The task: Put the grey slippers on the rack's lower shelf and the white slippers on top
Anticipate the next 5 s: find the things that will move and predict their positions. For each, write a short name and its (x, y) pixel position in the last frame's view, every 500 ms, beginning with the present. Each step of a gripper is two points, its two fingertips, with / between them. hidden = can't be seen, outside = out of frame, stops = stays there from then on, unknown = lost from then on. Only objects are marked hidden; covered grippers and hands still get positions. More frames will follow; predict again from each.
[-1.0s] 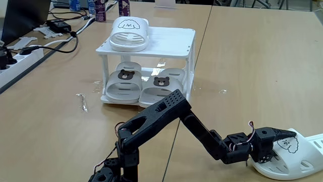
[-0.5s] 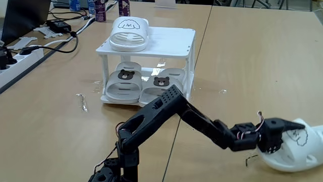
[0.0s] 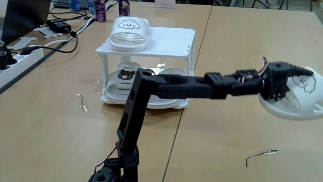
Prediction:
white slipper with dog print: (300, 94) (274, 34) (215, 25) (164, 18) (169, 24) (170, 32) (169, 34) (167, 36) stops
gripper: (312, 72)/(312, 72) (272, 13)/(271, 14) outside outside (169, 7)/(168, 8) (172, 16)/(172, 16) (168, 22)/(166, 33) (163, 21)/(160, 33) outside (114, 3)/(114, 3) (94, 42)/(94, 42)

